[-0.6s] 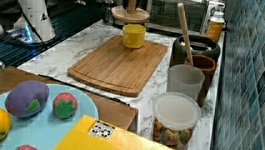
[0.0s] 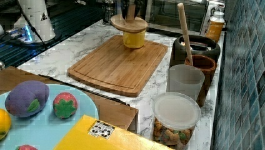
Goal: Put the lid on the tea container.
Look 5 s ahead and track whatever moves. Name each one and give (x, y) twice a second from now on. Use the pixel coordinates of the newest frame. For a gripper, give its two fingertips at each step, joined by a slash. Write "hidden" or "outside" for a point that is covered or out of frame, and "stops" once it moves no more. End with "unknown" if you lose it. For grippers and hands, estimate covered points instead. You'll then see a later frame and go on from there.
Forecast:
round wooden lid with peg handle: (129, 22) (132, 24) (135, 27) (142, 26) (160, 13) (179, 3) (197, 10) (202, 20) (199, 32) (199, 33) (196, 36)
robot gripper: (125, 19)/(135, 19) (128, 21)/(138, 21) (131, 24)/(140, 23) (137, 23)/(147, 23) (156, 10)/(166, 10) (175, 1)/(185, 1) (190, 7)/(201, 6) (196, 17)/(207, 16) (195, 30)/(205, 28) (194, 30)/(205, 28) (192, 30)/(205, 27)

